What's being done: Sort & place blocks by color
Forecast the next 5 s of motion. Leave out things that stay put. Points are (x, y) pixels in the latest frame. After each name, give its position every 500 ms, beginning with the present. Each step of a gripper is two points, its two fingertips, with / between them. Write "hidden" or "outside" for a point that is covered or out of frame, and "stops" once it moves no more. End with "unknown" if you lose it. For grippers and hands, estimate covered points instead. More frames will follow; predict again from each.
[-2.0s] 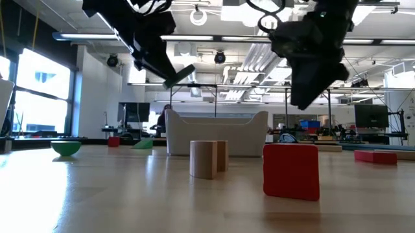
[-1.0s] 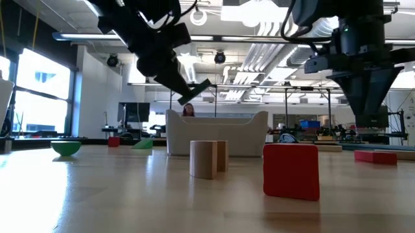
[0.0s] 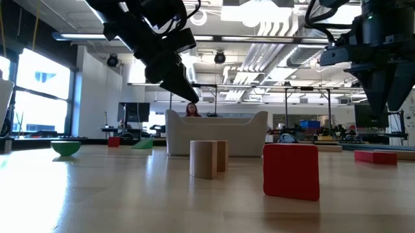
flat red rectangular block: (375, 157) (375, 157) (375, 157) (375, 157) (375, 157) (375, 157) (375, 157) (375, 157) (368, 155) (338, 140) (299, 116)
robot's left gripper: (198, 99)/(198, 101) (198, 92)/(198, 94) (198, 91)/(197, 94) (198, 91)/(197, 94) (198, 91)/(197, 94) (198, 91)/(197, 94) (196, 93)/(195, 96) (195, 94)/(195, 97) (195, 94)/(195, 96) (195, 95)/(196, 95) (193, 89)/(196, 87)
robot's right gripper: (381, 113)/(394, 111) (371, 112)/(383, 110) (373, 111)/(383, 107) (385, 131)/(396, 127) (361, 130)/(374, 130) (356, 135)/(377, 136) (366, 153)/(389, 152) (367, 156)/(389, 155) (372, 165)/(387, 165) (334, 141)/(342, 142) (288, 111)/(295, 113)

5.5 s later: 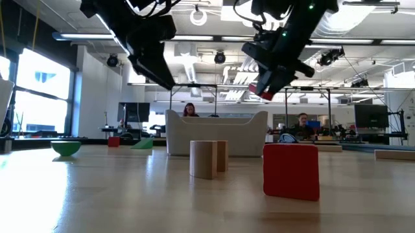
flat red rectangular block: (261, 92) (246, 84) (238, 71) (231, 91) (231, 111) hidden hidden hidden hidden hidden hidden
robot's left gripper: (172, 89)/(173, 86) (165, 90)/(166, 89) (165, 91)/(167, 92) (166, 92)/(167, 93) (164, 93)/(166, 94) (156, 99)/(159, 101) (143, 103)/(146, 105) (145, 104)/(147, 104) (111, 111)/(111, 111) (92, 112)/(93, 109) (75, 127)/(76, 126)
robot's right gripper: (257, 95)/(263, 96) (243, 87)/(248, 88) (234, 73)/(239, 75) (227, 97)/(232, 98) (230, 116)/(235, 116) (230, 116)/(239, 117) (230, 103)/(238, 106) (251, 96)/(259, 98) (260, 97)/(268, 101) stops

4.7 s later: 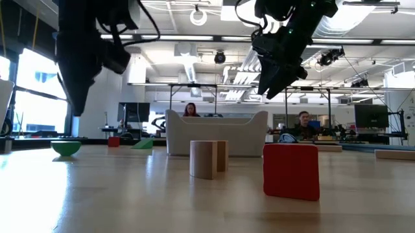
green semicircle block: (66, 148) (66, 148) (66, 148) (67, 148) (78, 141) (123, 115) (178, 85) (191, 95) (194, 117) (195, 122) hidden
robot's left gripper: (81, 117)/(83, 116) (73, 130)/(75, 130) (71, 140)/(72, 141) (71, 151)/(70, 153) (84, 145)/(82, 146) (125, 122)/(124, 121) (182, 91)/(182, 89) (198, 93)/(200, 91) (194, 124)/(197, 123) (194, 125)/(199, 124) (187, 106)/(190, 103)
robot's right gripper: (259, 95)/(267, 98) (259, 95)/(267, 98) (259, 95)/(267, 98) (260, 95)/(268, 99) (263, 97)/(271, 99) (280, 104)/(287, 104) (298, 109)/(306, 108) (299, 111)/(309, 110) (302, 114)/(312, 112) (303, 115)/(312, 114) (293, 114)/(301, 113)

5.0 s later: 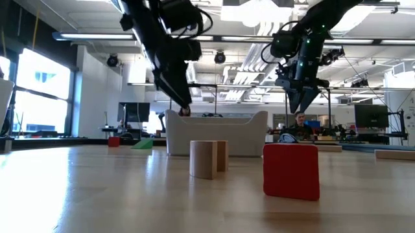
natural wooden plank: (320, 148) (320, 148) (320, 148) (322, 148) (324, 148) (323, 146) (314, 134) (299, 103) (273, 77) (251, 53) (245, 47)
robot's left gripper: (187, 106)/(190, 103) (176, 76)/(174, 69) (172, 75)/(170, 68) (172, 75)/(170, 69) (173, 75)/(171, 68) (173, 75)/(172, 68) (173, 77)/(176, 73) (176, 80)/(183, 74) (199, 63)/(208, 54) (210, 51)/(218, 40) (225, 41)/(234, 27)
robot's right gripper: (293, 114)/(301, 113) (299, 125)/(306, 123) (307, 140)/(311, 137) (316, 149)/(320, 146) (324, 150)/(326, 149) (321, 149)/(323, 147) (314, 135)/(316, 133) (298, 103)/(301, 102) (269, 78)/(272, 78) (249, 54)/(251, 55) (245, 49)/(248, 49)

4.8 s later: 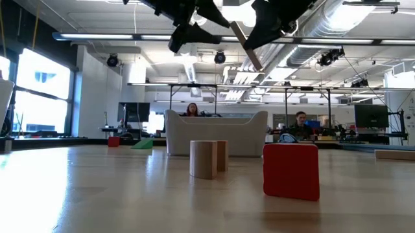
natural wooden plank: (246, 46) (244, 49) (238, 48) (236, 48) (237, 89) hidden hidden hidden hidden hidden hidden
white plastic bin: (217, 133) (217, 133) (217, 133) (217, 133) (208, 133) (202, 133) stops
robot's left gripper: (220, 41)/(229, 28) (228, 38)/(237, 27) (227, 37)/(236, 26) (230, 34)/(235, 27) (233, 30)/(234, 30) (228, 41)/(228, 41) (219, 55)/(222, 54) (205, 74)/(206, 72) (213, 87)/(211, 88) (224, 101)/(222, 104) (230, 107)/(228, 110)
robot's right gripper: (245, 48)/(248, 48) (243, 52)/(246, 51) (236, 49)/(239, 50) (234, 48)/(237, 48) (233, 48)/(236, 48) (236, 51)/(239, 52) (236, 53)/(240, 53) (238, 55)/(242, 55) (241, 42)/(245, 43) (243, 34)/(247, 36) (243, 35)/(248, 37)

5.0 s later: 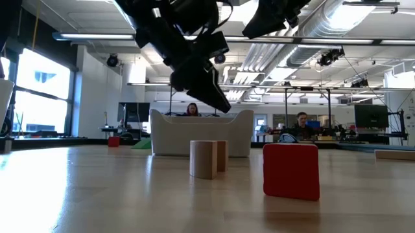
natural wooden plank: hidden hidden hidden hidden hidden hidden (232, 113) (147, 70) (61, 26) hidden hidden
white plastic bin: (202, 133) (202, 133) (202, 133) (202, 133) (204, 133) (214, 116) (226, 134) stops
robot's left gripper: (230, 107)/(228, 110) (232, 119)/(230, 124) (233, 126)/(231, 131) (233, 129)/(232, 133) (235, 128)/(234, 131) (242, 106)/(242, 108) (234, 110)/(235, 113) (196, 65)/(195, 66) (102, 14)/(93, 8) outside outside
robot's right gripper: (243, 35)/(248, 37) (244, 36)/(248, 38) (244, 36)/(248, 38) (244, 36)/(248, 38) (246, 38)/(250, 41) (258, 52)/(262, 54) (259, 53)/(263, 54) (260, 55)/(264, 57) (265, 54)/(269, 57) stops

